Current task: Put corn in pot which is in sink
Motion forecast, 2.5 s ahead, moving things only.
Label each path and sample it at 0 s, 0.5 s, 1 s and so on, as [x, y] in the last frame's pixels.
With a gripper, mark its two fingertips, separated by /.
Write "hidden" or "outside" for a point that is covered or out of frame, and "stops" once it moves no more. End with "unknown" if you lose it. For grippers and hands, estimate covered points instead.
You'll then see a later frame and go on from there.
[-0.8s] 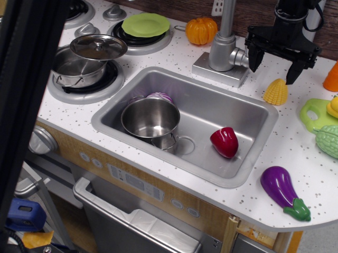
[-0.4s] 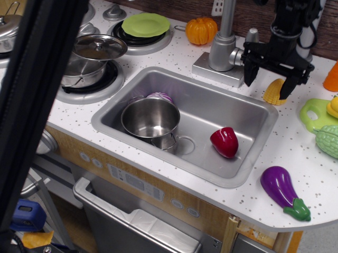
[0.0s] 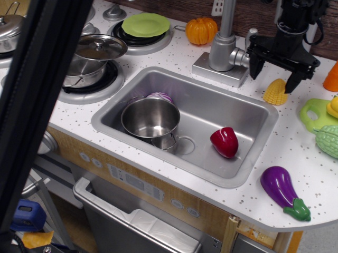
yellow toy corn: [276, 92] [276, 92] [276, 93] [276, 93] [269, 90] [270, 86]
black gripper: [254, 79]/[287, 93] [263, 76]/[296, 89] [265, 82]/[293, 92] [267, 87]/[290, 95] [261, 84]/[283, 92] [263, 78]/[284, 89]

